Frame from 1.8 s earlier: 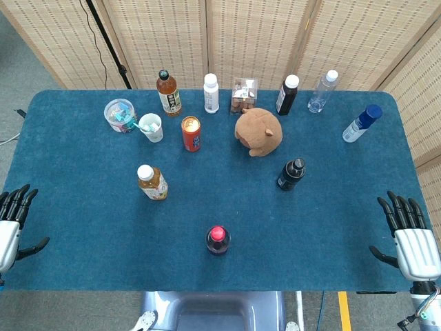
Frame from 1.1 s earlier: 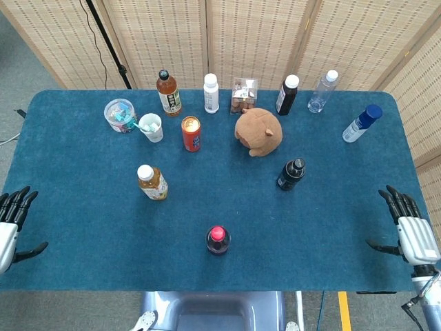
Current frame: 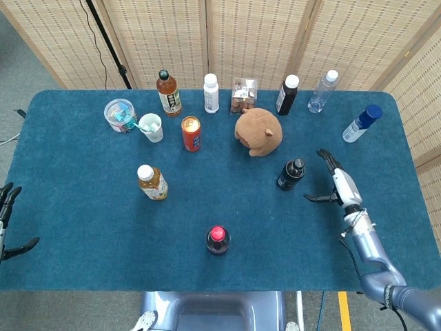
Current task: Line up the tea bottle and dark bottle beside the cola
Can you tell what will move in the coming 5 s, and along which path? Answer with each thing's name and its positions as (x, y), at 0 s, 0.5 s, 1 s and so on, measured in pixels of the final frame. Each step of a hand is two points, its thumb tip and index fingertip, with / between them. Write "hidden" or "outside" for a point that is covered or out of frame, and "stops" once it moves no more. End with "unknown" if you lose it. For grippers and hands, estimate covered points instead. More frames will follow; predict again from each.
dark bottle with black cap: (291, 174) (291, 174) (289, 183) (289, 199) (284, 224) (266, 236) (254, 241) (247, 240) (243, 241) stops
left robot hand: (39, 239)/(21, 188) (37, 237)/(18, 185) (37, 237)/(18, 185) (38, 237)/(19, 186) (37, 239)/(17, 188) (37, 239)/(17, 187) (36, 239)/(16, 187) (35, 239)/(15, 187) stops
right robot hand: (304, 195)/(317, 152) (291, 190)/(304, 148) (287, 197)/(296, 163) (285, 210)/(290, 183) (281, 238)/(280, 210) (265, 249)/(261, 222) (255, 254)/(247, 228) (249, 252)/(242, 227) (245, 254)/(238, 229) (245, 257)/(232, 225) (246, 262)/(232, 214)

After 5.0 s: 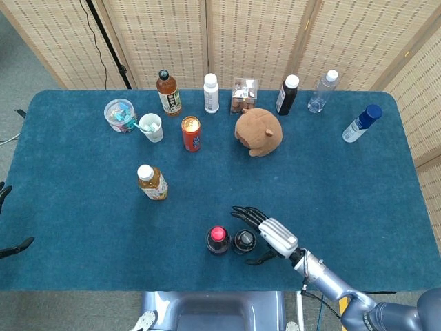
amber tea bottle with white cap: (153, 183) (153, 183) (153, 183) (153, 183) (153, 183) (152, 179) (156, 188) (175, 224) (181, 234) stops
left robot hand: (33, 238)/(12, 186) (34, 232)/(10, 180) (83, 217)/(67, 167) (128, 204)/(118, 155) (152, 198)/(144, 151) (158, 190)/(155, 155) (161, 197)/(163, 168) (177, 235)/(185, 207) (182, 247)/(193, 219) (185, 251)/(196, 223) (183, 253)/(194, 217)
right robot hand: (246, 262)/(232, 214) (295, 250)/(285, 199) (328, 253)/(327, 201) (355, 255)/(361, 202) (353, 254)/(359, 201) (352, 254)/(358, 200) (351, 254)/(357, 200) stops

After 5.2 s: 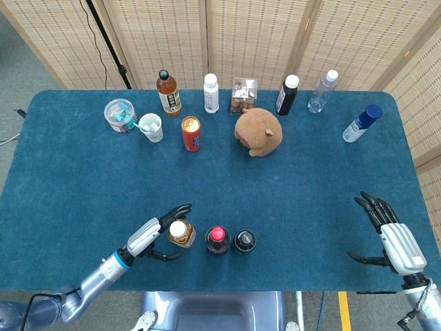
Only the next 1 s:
left robot hand: (181, 253)/(190, 210) (153, 241)/(154, 195) (83, 219)/(66, 172)
right robot hand: (347, 252)/(355, 199) (347, 254)/(352, 201) (365, 244)/(371, 194)

